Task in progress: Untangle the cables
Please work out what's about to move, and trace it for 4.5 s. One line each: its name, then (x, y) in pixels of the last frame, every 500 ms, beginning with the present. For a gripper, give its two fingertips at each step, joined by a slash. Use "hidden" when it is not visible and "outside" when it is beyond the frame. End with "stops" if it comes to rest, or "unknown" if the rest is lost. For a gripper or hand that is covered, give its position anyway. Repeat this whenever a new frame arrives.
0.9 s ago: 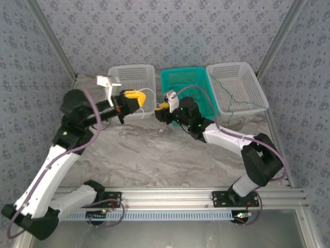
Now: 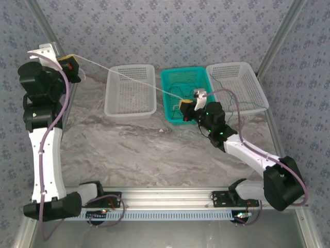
white cable: (126, 77) (130, 89) (132, 94) stops
robot's left gripper: (72, 57)/(72, 57) (109, 72)/(109, 72) (120, 91)/(125, 89) (116, 84)/(128, 81) (100, 89)/(116, 86) (90, 125)/(107, 119) (77, 135)/(96, 126) (79, 134)/(98, 127) (91, 123)/(109, 121) (92, 120)/(110, 117)
robot's right gripper: (180, 102)/(181, 102) (152, 71)/(152, 71) (142, 84)/(142, 84) (141, 80)/(146, 79) (148, 82)/(157, 79) (199, 105)/(212, 103) (232, 123)/(248, 127) (225, 120)/(243, 123) (221, 118)/(239, 120) (221, 118)/(239, 120)

